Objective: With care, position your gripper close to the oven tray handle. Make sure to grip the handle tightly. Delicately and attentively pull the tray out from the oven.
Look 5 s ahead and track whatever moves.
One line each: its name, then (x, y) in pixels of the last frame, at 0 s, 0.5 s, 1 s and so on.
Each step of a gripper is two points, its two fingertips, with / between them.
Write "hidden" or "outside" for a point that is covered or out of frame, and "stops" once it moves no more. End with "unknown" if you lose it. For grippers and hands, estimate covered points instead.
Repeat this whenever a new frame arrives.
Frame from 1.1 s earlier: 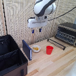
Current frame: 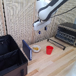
gripper: (45, 30)/(40, 33) (47, 29)/(43, 33) (49, 27)/(45, 32) (51, 27)/(47, 32) (54, 28)/(50, 34) (57, 28)/(54, 34) (61, 29)/(57, 34) (64, 31)/(60, 36) (66, 32)/(62, 36) (67, 33)/(63, 37) (67, 33)/(63, 37)

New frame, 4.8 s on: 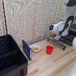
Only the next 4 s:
metal oven tray: (69, 35) (69, 35) (69, 35) (69, 35) (69, 35) (69, 35) (68, 35) (67, 36) (66, 37)
gripper: (67, 33)/(63, 37) (67, 33)/(63, 37) (66, 34)/(64, 37) (66, 34)/(66, 35) (66, 34)/(65, 35) (64, 35)/(63, 35) (60, 36)/(60, 37) (59, 37)/(58, 37) (59, 36)/(57, 39)

